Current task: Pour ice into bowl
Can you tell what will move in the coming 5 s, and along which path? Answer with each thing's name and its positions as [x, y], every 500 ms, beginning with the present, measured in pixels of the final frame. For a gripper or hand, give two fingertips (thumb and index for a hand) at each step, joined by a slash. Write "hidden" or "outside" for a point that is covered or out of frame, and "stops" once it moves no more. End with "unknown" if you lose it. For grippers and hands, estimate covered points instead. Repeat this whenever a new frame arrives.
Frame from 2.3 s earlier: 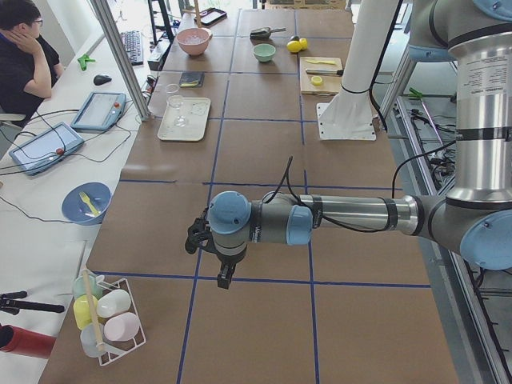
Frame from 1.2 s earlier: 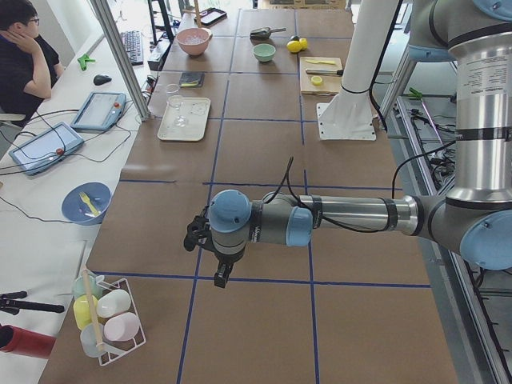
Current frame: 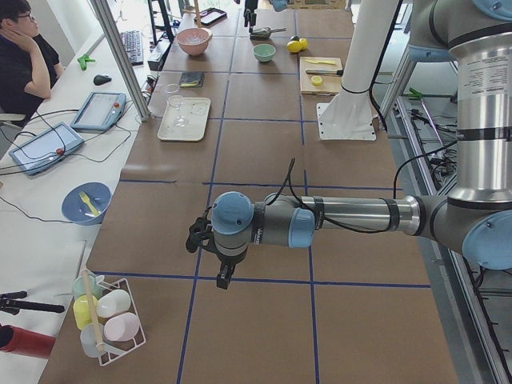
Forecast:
green bowl: [264, 53] [264, 53] [260, 56] [255, 61] [249, 65] [247, 84] [251, 114] [255, 134] [258, 140] stops
person's hand: [16, 33]/[3, 29] [15, 32]/[2, 27] [14, 32]/[2, 26] [14, 32]/[2, 26] [14, 33]/[2, 26] [15, 33]/[3, 28] [23, 32]/[16, 24] [29, 33]/[25, 23] [31, 35]/[28, 25] [27, 36]/[22, 28] [23, 34]/[16, 25]
robot's right gripper: [250, 32]/[246, 27] [259, 45]/[255, 39] [261, 49]/[258, 45] [259, 48]/[259, 48] [249, 54]/[249, 54] [245, 76]/[244, 75] [252, 107]/[252, 106] [255, 126]/[255, 126] [256, 129]/[256, 126] [240, 114]/[241, 104] [223, 67]/[220, 58]

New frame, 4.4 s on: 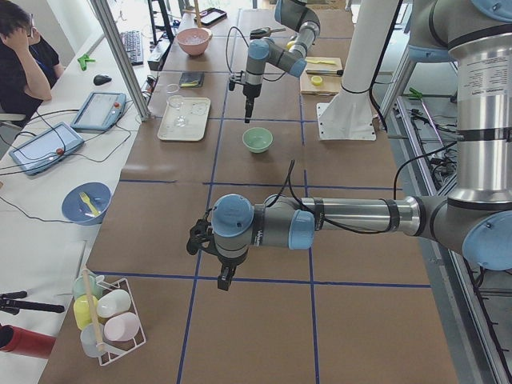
person's hand: [28, 37]/[23, 29] [24, 34]/[17, 26] [21, 32]/[12, 23] [18, 31]/[9, 22] [18, 32]/[8, 22] [17, 32]/[6, 23] [18, 33]/[6, 25] [19, 34]/[6, 28] stops
robot's left gripper: [227, 282]/[237, 253] [223, 278]/[234, 249] [215, 271]/[228, 244] [213, 269]/[227, 242] [215, 263]/[227, 236] [205, 235]/[219, 212] [188, 203]/[207, 184] [195, 197]/[210, 177] [217, 205]/[228, 185] [237, 215]/[242, 194] [244, 225]/[246, 205]
robot's right gripper: [245, 120]/[246, 111] [226, 78]/[225, 69] [219, 34]/[213, 26] [233, 11]/[227, 5] [250, 9]/[247, 2] stops

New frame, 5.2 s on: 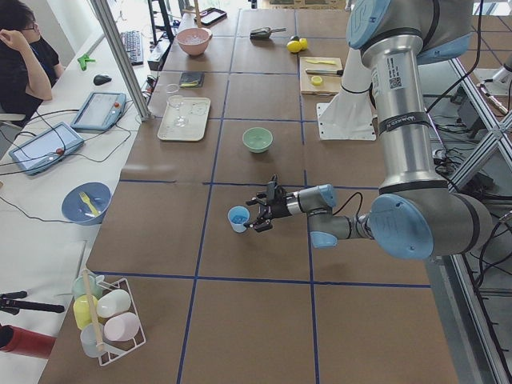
light blue cup: [238, 219] [238, 218] [238, 217] [237, 216] [235, 215] [235, 196] [235, 175] [234, 159] [232, 151] [236, 142] [241, 133]
robot's left gripper: [244, 225]/[246, 205] [241, 227]/[243, 208] [238, 228]/[239, 209] [233, 232]/[234, 213] [230, 229]/[232, 211] [228, 221]/[230, 207] [226, 190]/[231, 179] [225, 166]/[232, 161] [222, 156]/[228, 156] [229, 142]/[235, 147] [234, 134]/[239, 142]

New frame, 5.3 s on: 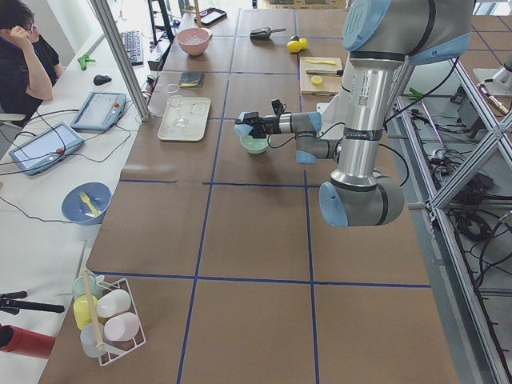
light blue cup: [244, 126] [244, 133] [245, 140] [245, 142] [245, 141] [245, 140] [245, 136] [245, 130] [247, 124] [250, 118] [253, 115]
robot's left gripper: [235, 124]/[240, 133] [235, 128]/[240, 138] [236, 136]/[241, 146] [237, 141]/[242, 152] [238, 139]/[243, 151] [239, 134]/[242, 148] [239, 132]/[242, 146] [239, 127]/[241, 142] [239, 115]/[241, 129] [241, 117]/[247, 120] [243, 122]/[249, 115]

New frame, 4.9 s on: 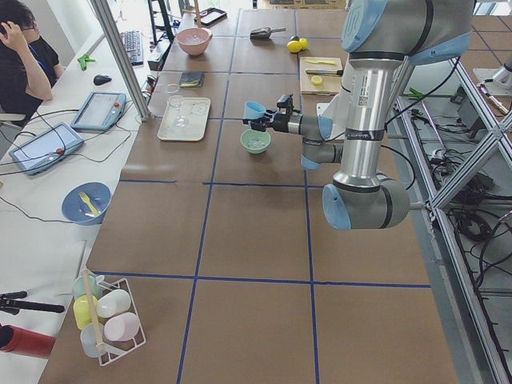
light blue cup: [254, 113] [252, 133] [249, 157] [245, 191] [243, 210] [243, 211] [242, 213] stops
robot's left gripper: [243, 121]/[249, 114] [242, 136]/[248, 126] [241, 168]/[245, 155] [237, 210]/[240, 196] [237, 223]/[239, 209] [236, 222]/[238, 208] [236, 224]/[238, 209] [237, 225]/[239, 205] [232, 217]/[236, 197] [211, 206]/[221, 188] [186, 224]/[203, 209]

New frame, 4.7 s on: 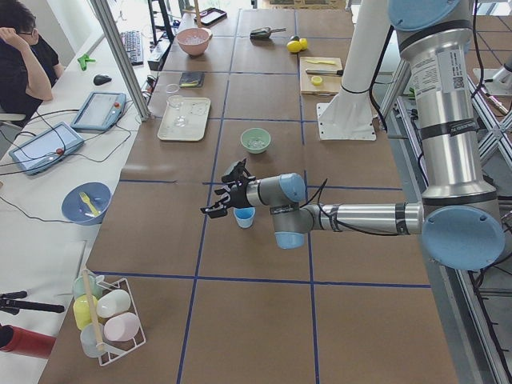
robot's left gripper: [202, 210]/[215, 193] [179, 233]/[197, 217] [190, 269]/[202, 244] [221, 273]/[226, 244] stops
robot's right gripper: [253, 5]/outside [251, 2]/outside outside [248, 4]/outside [240, 19]/[235, 15] [237, 55]/[234, 49] [239, 99]/[239, 90] [247, 126]/[247, 115] [251, 130]/[251, 123] [253, 129]/[253, 128] [251, 125]/[251, 124]

